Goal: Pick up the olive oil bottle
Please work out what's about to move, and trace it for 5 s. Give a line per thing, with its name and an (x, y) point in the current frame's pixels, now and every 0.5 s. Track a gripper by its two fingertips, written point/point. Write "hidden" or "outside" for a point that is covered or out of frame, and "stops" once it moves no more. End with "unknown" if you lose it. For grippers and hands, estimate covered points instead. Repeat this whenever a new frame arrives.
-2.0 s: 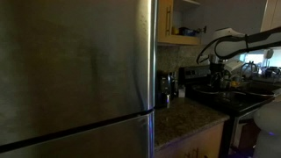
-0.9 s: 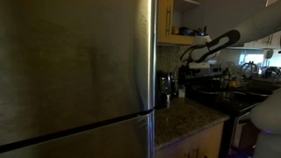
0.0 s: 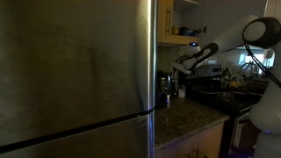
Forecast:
gripper: (183, 77)/(175, 73) (181, 76)/(173, 72) (179, 73)/(172, 69) (179, 75)/(171, 70) (172, 76)/(165, 71) (172, 73)/(165, 69) (173, 73)/(166, 69) (173, 74)/(167, 70) (170, 73)/(168, 72) (171, 73)/(171, 73) (178, 68)/(177, 67)

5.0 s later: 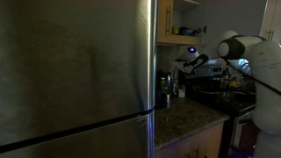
gripper: (178, 68)/(177, 67) (184, 72)/(177, 70) (184, 72)/(176, 69) (176, 75)/(168, 71) (174, 75)/(166, 72) (173, 75)/(166, 72) (173, 75)/(165, 72) (173, 76)/(166, 73) (175, 74)/(167, 72) (176, 72)/(168, 70) (172, 73)/(164, 71)

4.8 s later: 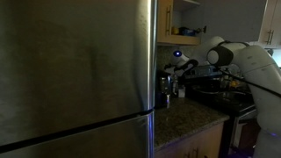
dark olive oil bottle: (173, 86) (173, 86) (173, 86) (173, 86) (173, 86) (173, 86) (173, 86) (173, 86) (173, 87) (175, 87) (183, 90)
gripper: (174, 72)/(166, 71) (171, 73)/(163, 72) (173, 73)/(165, 72) (175, 72)/(167, 72) (175, 73)/(167, 72) (174, 74)/(166, 73) (175, 75)/(167, 75) (173, 75)/(169, 75) (172, 75)/(170, 75) (177, 73)/(175, 73) (183, 75)/(181, 75)

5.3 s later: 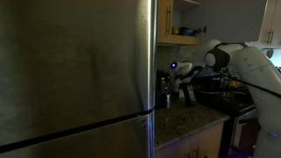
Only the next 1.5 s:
dark olive oil bottle: (188, 91) (190, 99) (192, 101) (193, 101)
gripper: (186, 79)/(184, 80) (191, 92)/(189, 92) (196, 98)/(194, 98) (198, 100)/(196, 101)

